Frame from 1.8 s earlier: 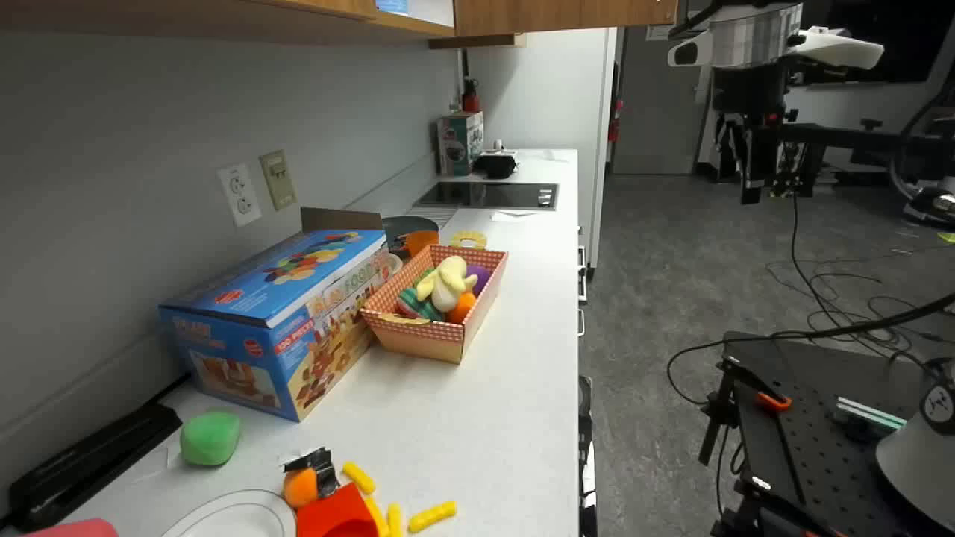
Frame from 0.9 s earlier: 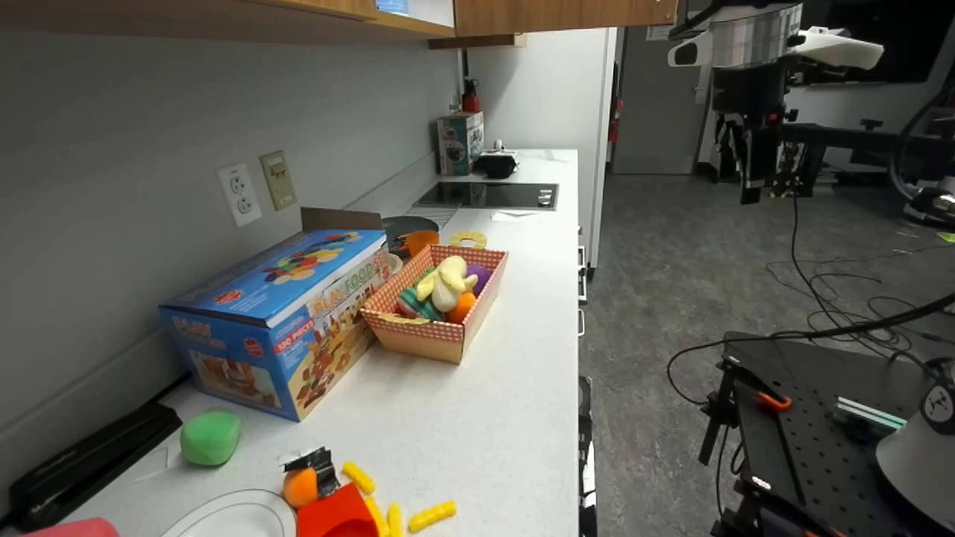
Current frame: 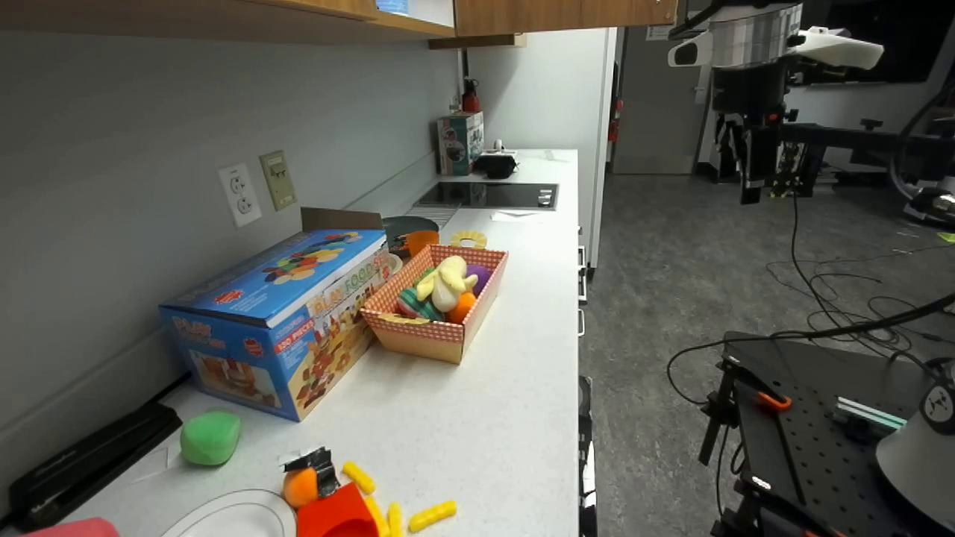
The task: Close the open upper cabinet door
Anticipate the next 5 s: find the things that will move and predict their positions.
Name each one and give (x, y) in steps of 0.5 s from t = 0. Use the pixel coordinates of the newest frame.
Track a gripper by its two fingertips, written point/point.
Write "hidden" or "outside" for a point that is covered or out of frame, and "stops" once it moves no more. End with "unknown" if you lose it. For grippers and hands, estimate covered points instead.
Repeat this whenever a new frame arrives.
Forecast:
robot gripper: (751, 201)/(727, 178) (751, 161)/(736, 134) (754, 152)/(739, 125) (773, 120)/(758, 95) (793, 89)/(778, 66) outside outside outside outside outside outside

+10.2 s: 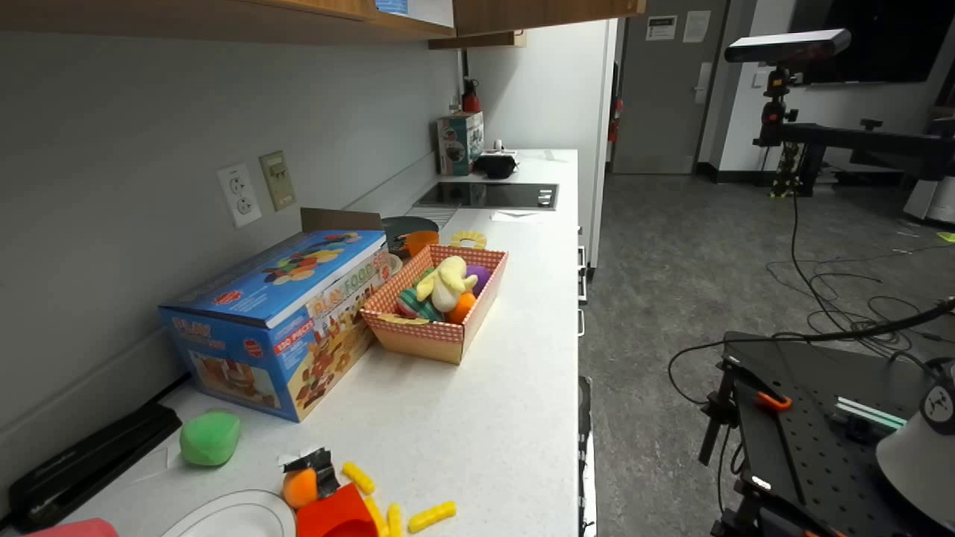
wooden cabinet door: (543, 13) (536, 13) (518, 12) (500, 13) (482, 13) (463, 13) (443, 13) (427, 13) stops

